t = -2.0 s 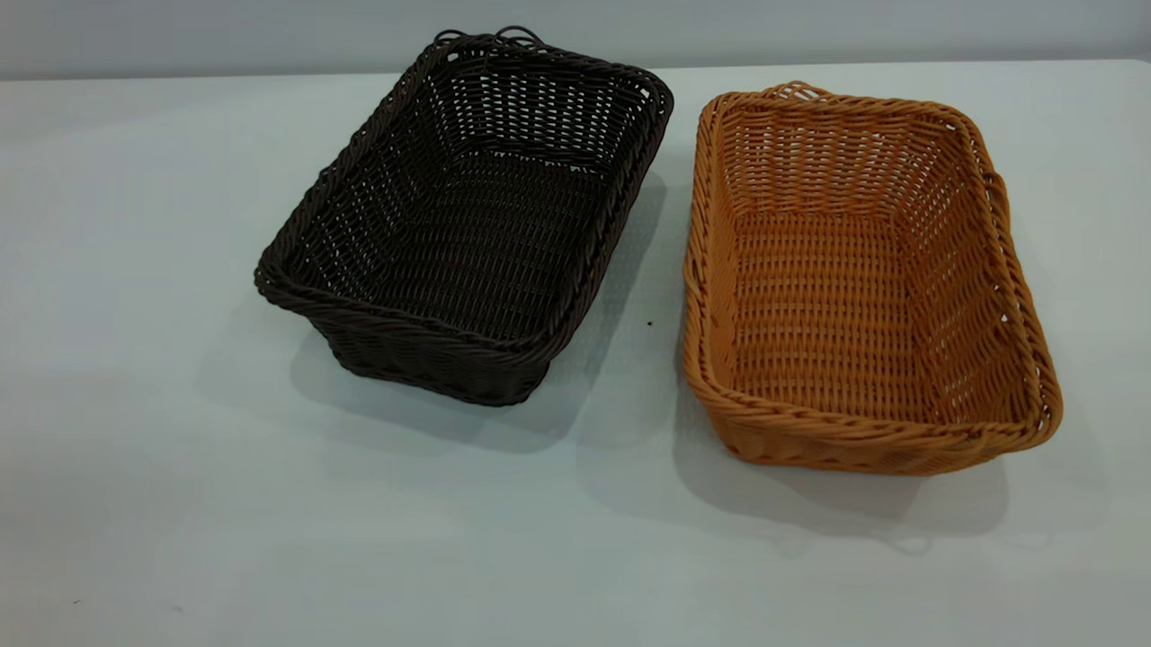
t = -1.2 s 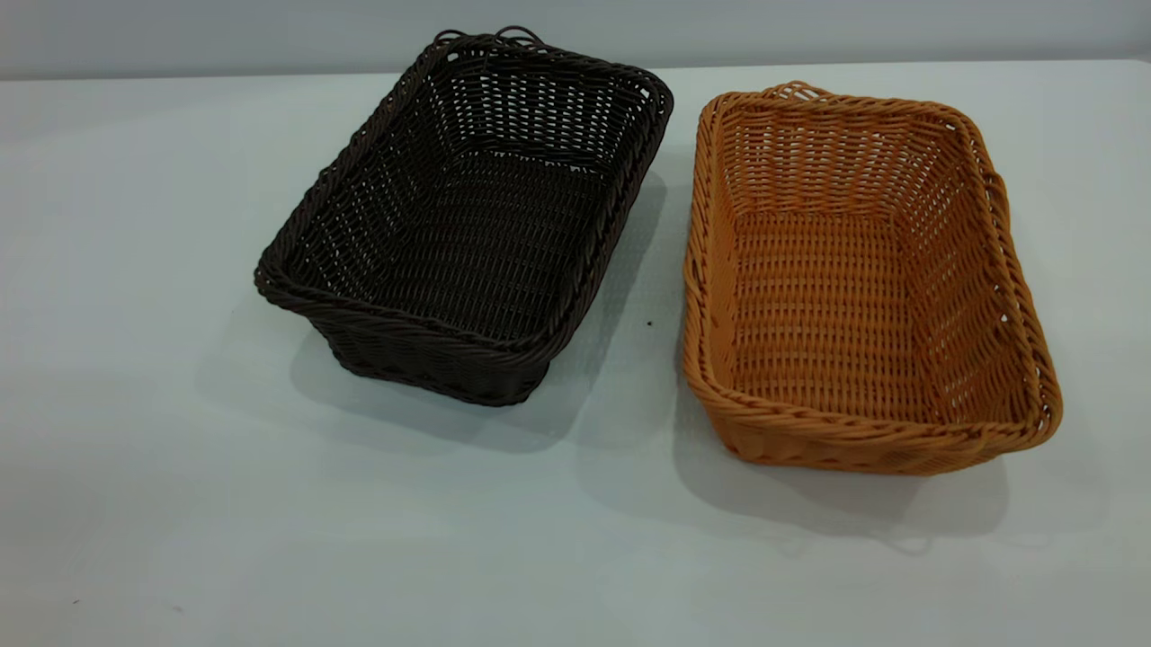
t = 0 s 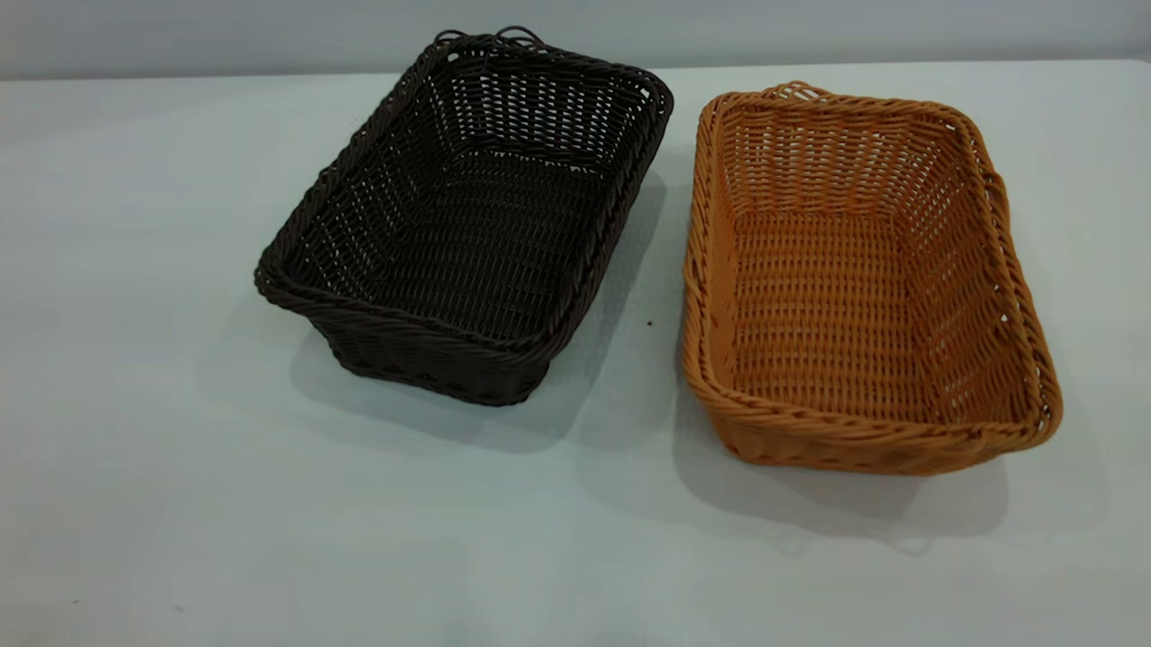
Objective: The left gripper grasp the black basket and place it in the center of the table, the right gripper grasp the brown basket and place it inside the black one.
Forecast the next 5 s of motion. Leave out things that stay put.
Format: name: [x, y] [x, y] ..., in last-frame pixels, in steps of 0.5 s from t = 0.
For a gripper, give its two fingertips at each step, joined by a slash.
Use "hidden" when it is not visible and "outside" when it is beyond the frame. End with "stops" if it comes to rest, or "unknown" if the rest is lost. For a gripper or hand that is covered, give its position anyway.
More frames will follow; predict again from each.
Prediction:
black wicker basket: [468, 219] [468, 219] [468, 219] [468, 219] [468, 206] [462, 152] [451, 71] [434, 58] [417, 86] [437, 151] [515, 237]
brown wicker basket: [860, 280] [860, 280] [860, 280] [860, 280] [860, 280] [860, 280] [860, 280] [860, 280] [773, 241] [973, 79] [1006, 35]
robot's left gripper: outside outside outside [314, 138]/[380, 150] [377, 203]/[409, 210] [392, 44]/[400, 46] outside outside outside [403, 24]/[407, 31] [562, 161]/[562, 170]
robot's right gripper: outside outside outside outside outside [983, 250]/[1075, 362] [858, 364]/[916, 473] [828, 404]/[865, 495] [864, 372]/[869, 382] [1109, 163]/[1112, 172] [1114, 125]/[1117, 134]

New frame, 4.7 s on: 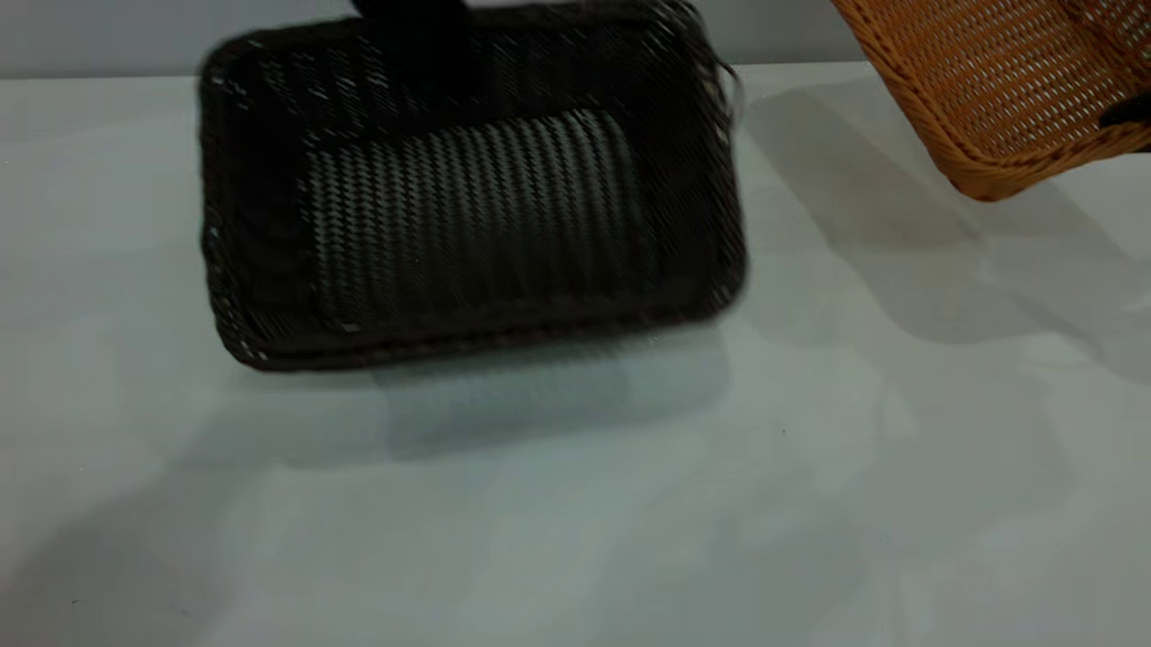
black wicker basket: [471, 189] [549, 275] [577, 306] stops
brown wicker basket: [1011, 38] [1003, 32] [966, 21] [756, 95] [621, 185] [600, 234] [604, 246] stops
robot's left gripper: [478, 86]/[479, 94] [593, 190]/[593, 210] [539, 62]/[571, 114] outside outside outside outside outside outside stops
robot's right gripper: [1115, 129]/[1118, 138] [1113, 122]/[1116, 132] [1103, 85]/[1105, 95] [976, 120]/[982, 128] [826, 229]/[836, 234] [837, 252]/[846, 255] [813, 247]/[874, 266] [917, 12]/[1008, 21] outside stops

